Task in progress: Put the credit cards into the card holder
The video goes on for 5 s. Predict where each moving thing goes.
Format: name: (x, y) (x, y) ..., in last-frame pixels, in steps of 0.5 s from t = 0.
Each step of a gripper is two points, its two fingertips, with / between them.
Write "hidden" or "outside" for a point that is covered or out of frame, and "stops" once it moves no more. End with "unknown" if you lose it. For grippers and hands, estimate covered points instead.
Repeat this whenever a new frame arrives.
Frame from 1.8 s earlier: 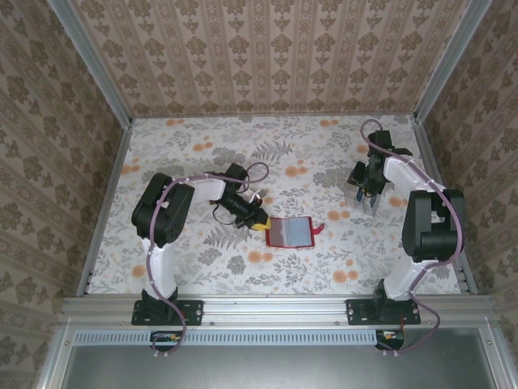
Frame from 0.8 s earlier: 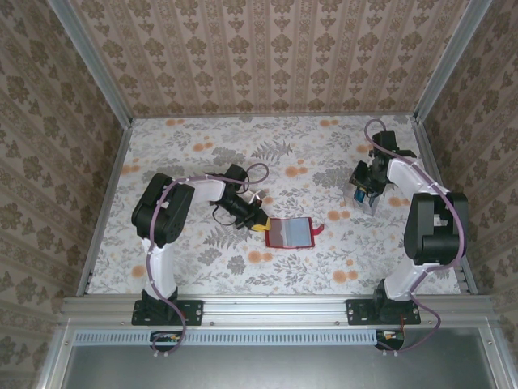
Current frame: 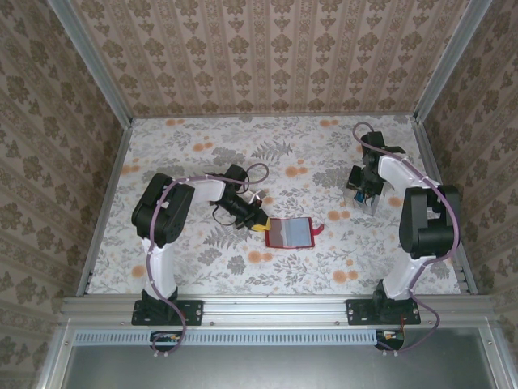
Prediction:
blue credit card: (360, 194) (355, 191) (355, 190) (352, 187) (343, 194) (331, 203) (296, 230) (291, 235) (292, 232) stops
clear plastic card rack: (363, 195) (359, 192) (358, 191) (350, 187) stops
robot's right gripper: (352, 188)/(362, 192) (349, 182)/(356, 186) (349, 181)/(354, 184) (351, 180)/(353, 181) (354, 179)/(354, 179) (331, 206)/(331, 206) (298, 231)/(298, 231) (298, 232)/(298, 232) (299, 229)/(299, 229) (298, 230)/(298, 230) (295, 229)/(295, 229)

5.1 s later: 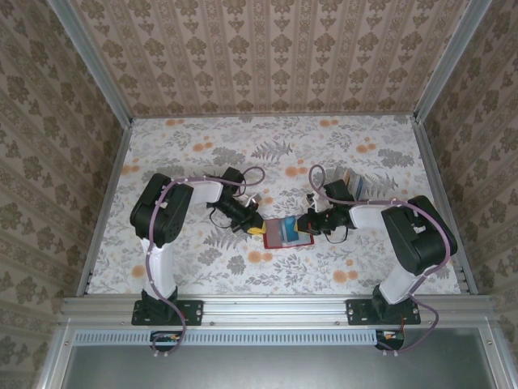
robot's right gripper: (294, 229)/(295, 229) (294, 230)/(294, 230) (295, 235)/(295, 235) (294, 237)/(294, 237) (291, 236)/(291, 236) (288, 233)/(288, 233) (290, 235)/(290, 236) (284, 234)/(287, 236) (284, 235)/(285, 236) (282, 232)/(282, 232) (282, 232)/(285, 234)

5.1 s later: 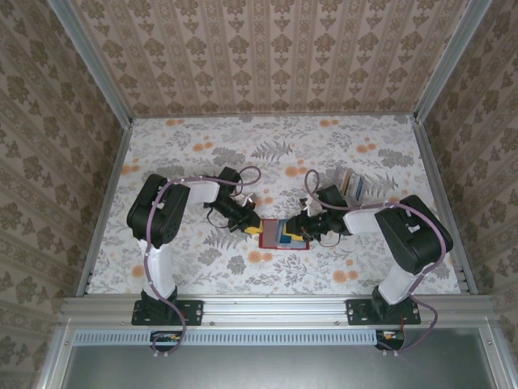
blue credit card: (286, 233) (284, 233) (282, 233) (281, 233) (280, 233) (281, 232) (279, 232) (274, 233) (273, 231) stops
robot's left gripper: (260, 232)/(260, 232) (260, 232)/(260, 232) (260, 232)/(260, 232) (260, 231)/(260, 231) (260, 232)/(260, 232) (260, 232)/(260, 232) (261, 232)/(261, 232) (261, 231)/(261, 231) (257, 227)/(259, 226) (255, 222)/(259, 220) (257, 227)/(258, 226)
robot's right gripper: (283, 232)/(287, 235) (285, 237)/(285, 237) (284, 238)/(285, 238) (286, 238)/(286, 238) (281, 236)/(282, 237) (283, 232)/(289, 235) (287, 235)/(287, 235) (279, 237)/(280, 237) (287, 229)/(292, 230) (297, 238)/(306, 240) (296, 239)/(301, 240)

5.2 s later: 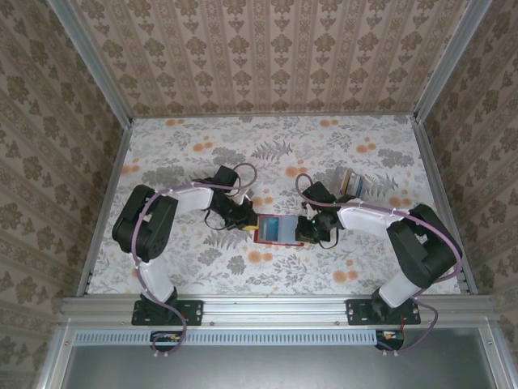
robot's left gripper: (257, 228)/(258, 227) (258, 229)/(258, 229) (258, 230)/(259, 230) (257, 228)/(257, 228) (256, 228)/(256, 228) (255, 227)/(255, 227) (251, 222)/(251, 222) (245, 220)/(248, 218) (239, 217)/(244, 212) (228, 203)/(239, 198) (194, 198)/(219, 190)
robot's right gripper: (298, 240)/(299, 240) (296, 239)/(299, 240) (292, 236)/(297, 237) (289, 233)/(291, 234) (282, 229)/(287, 230) (276, 225)/(283, 227) (269, 220)/(277, 223) (262, 218)/(270, 221) (258, 214)/(267, 217) (324, 172)/(340, 175) (339, 182)/(359, 185)

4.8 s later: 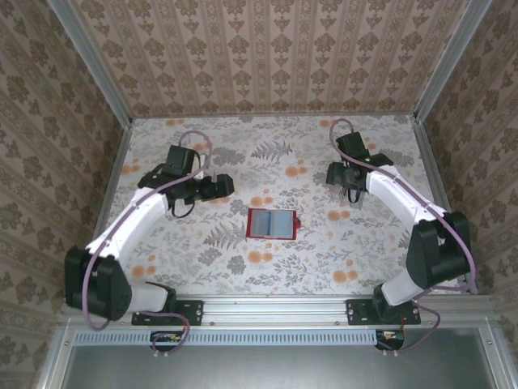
clear plastic card rack: (350, 187) (350, 187) (349, 187) (337, 183) (334, 182) (336, 183) (338, 184) (340, 185) (342, 186) (345, 187) (348, 187)
gold credit card: (346, 182) (346, 182) (343, 182) (333, 180) (330, 179) (332, 180) (334, 181) (336, 181) (339, 183) (344, 184) (347, 185)
robot's left gripper: (205, 194)/(230, 188) (197, 203)/(221, 195) (198, 203)/(221, 194) (199, 205)/(222, 196) (200, 206)/(222, 197) (201, 206)/(222, 197) (203, 205)/(224, 196) (207, 205)/(226, 196) (209, 206)/(228, 195) stops
robot's right gripper: (334, 177)/(355, 181) (337, 176)/(355, 179) (329, 180)/(346, 185) (323, 174)/(334, 179) (325, 174)/(327, 175) (328, 174)/(328, 174) (323, 173)/(336, 177) (331, 177)/(342, 179) (340, 177)/(347, 177) (345, 181)/(353, 182) (351, 183)/(360, 184)

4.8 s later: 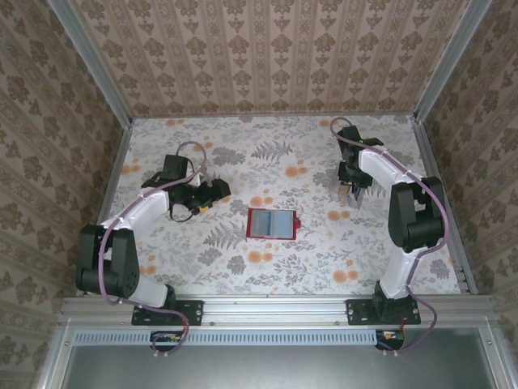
robot's right gripper: (350, 183)/(360, 184) (352, 184)/(363, 186) (353, 184)/(361, 185) (358, 179)/(363, 180) (352, 183)/(364, 185) (357, 184)/(363, 185) (360, 186)/(366, 187) (352, 183)/(361, 185) (355, 182)/(367, 185) (352, 188)/(361, 190) (348, 188)/(355, 190)

